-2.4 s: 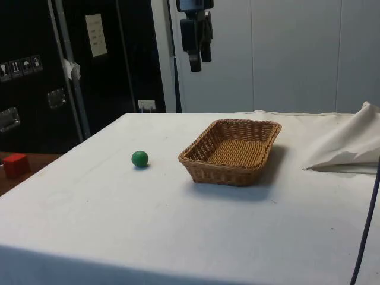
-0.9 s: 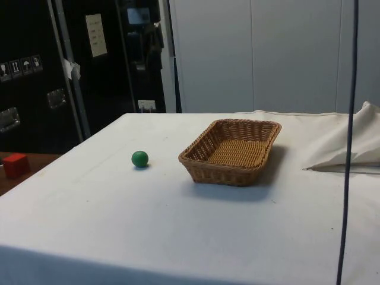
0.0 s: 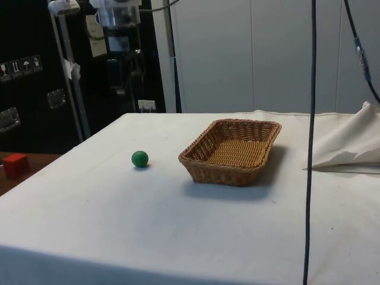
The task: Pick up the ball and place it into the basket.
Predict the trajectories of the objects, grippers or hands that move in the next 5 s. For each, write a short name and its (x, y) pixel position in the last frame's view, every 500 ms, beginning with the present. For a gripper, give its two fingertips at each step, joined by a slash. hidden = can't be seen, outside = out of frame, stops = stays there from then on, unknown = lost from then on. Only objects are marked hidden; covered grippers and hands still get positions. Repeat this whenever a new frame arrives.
green ball: (140, 159) (140, 159) (140, 159) (140, 159) (140, 159) (140, 160) (141, 157) (144, 143) (150, 126) (159, 108) (168, 97)
robot gripper: (122, 102)/(137, 91) (125, 119)/(138, 109) (126, 137)/(139, 124) (129, 151)/(141, 138) (131, 157)/(142, 145) (134, 163)/(143, 153) (137, 165)/(144, 156) (140, 151)/(147, 142) (146, 134)/(153, 126) (155, 115)/(162, 108) (164, 104)/(171, 97)

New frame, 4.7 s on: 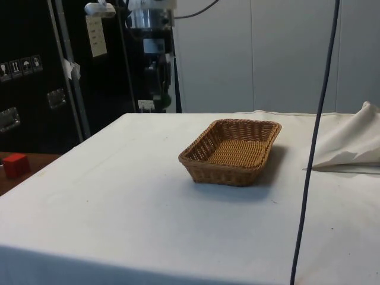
green ball: (163, 100) (172, 94) (185, 90) (197, 92) (209, 100) (221, 115) (233, 133) (234, 146) (235, 152) (236, 154) (237, 157)
robot gripper: (159, 107)/(166, 100) (167, 102)/(175, 94) (181, 97)/(187, 90) (193, 100)/(200, 92) (205, 108)/(212, 100) (217, 123)/(223, 115) (229, 141)/(236, 133) (230, 154)/(237, 146) (230, 156)/(237, 146) (228, 152)/(237, 140) (226, 148)/(236, 134)

